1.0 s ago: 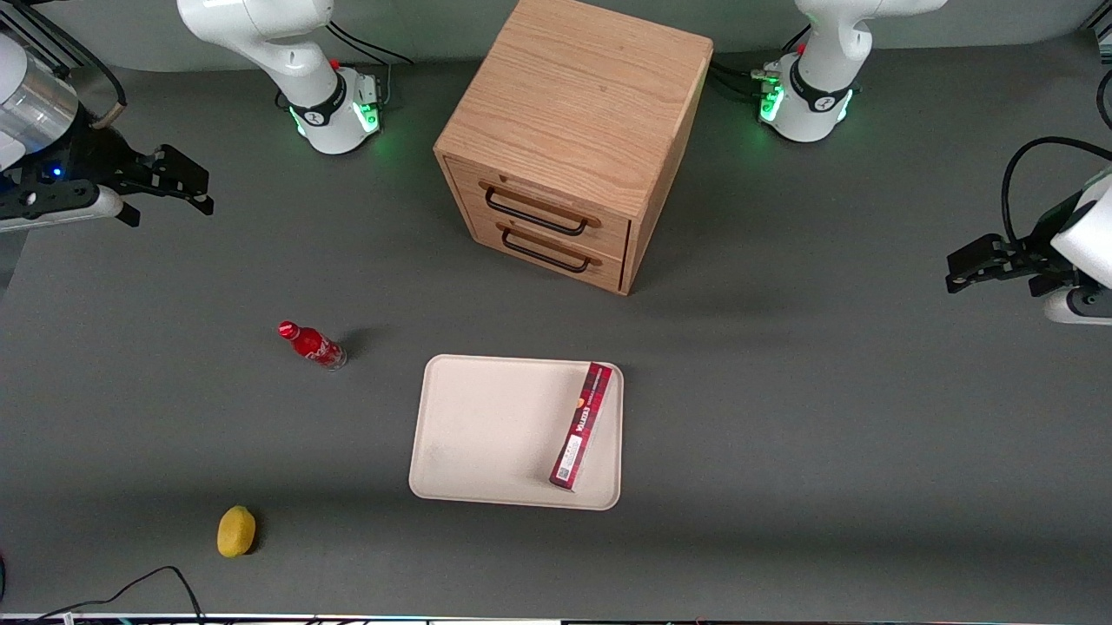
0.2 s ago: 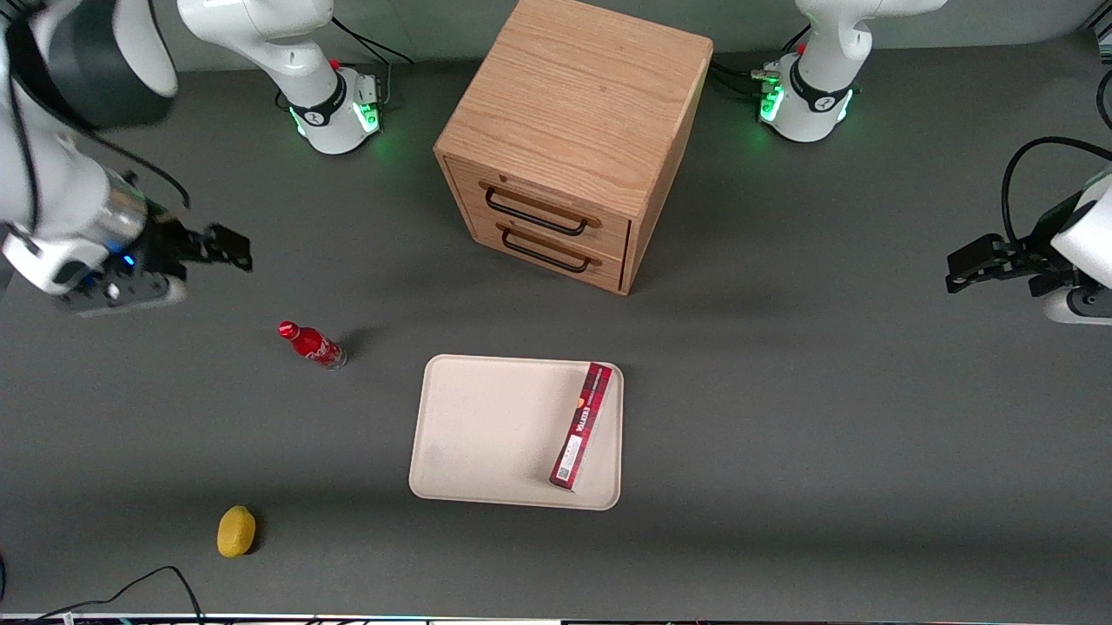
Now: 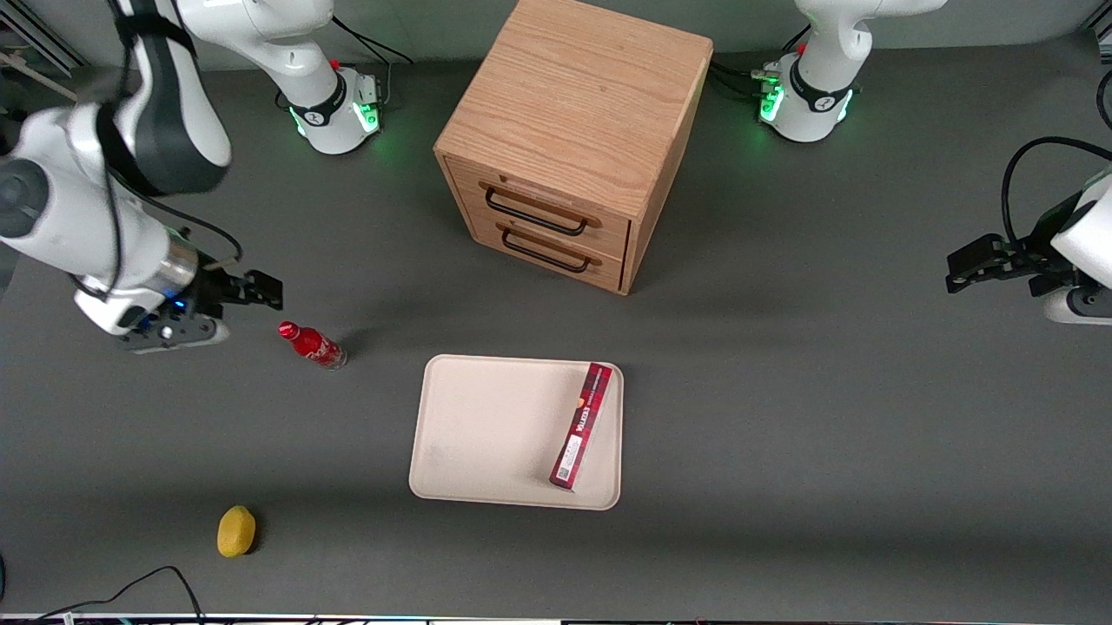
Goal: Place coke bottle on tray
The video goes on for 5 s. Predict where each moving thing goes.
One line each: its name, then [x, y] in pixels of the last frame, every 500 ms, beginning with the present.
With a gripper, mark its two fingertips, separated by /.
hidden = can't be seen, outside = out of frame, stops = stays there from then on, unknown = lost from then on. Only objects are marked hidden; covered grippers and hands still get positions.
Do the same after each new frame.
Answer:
red coke bottle: [314, 345] [314, 345] [314, 345] [276, 312] [235, 277] [206, 251] [296, 318] [386, 385] [435, 428] [436, 449] [434, 457]
gripper: [224, 313]/[279, 305] [259, 336]/[309, 329] [278, 333]/[311, 328] [286, 329]/[303, 326] [222, 277]/[241, 274] [153, 234]/[176, 230] [266, 318]/[288, 317] [376, 383]/[395, 386] [410, 414]/[427, 419] [416, 437]/[433, 441] [399, 435]/[435, 444]

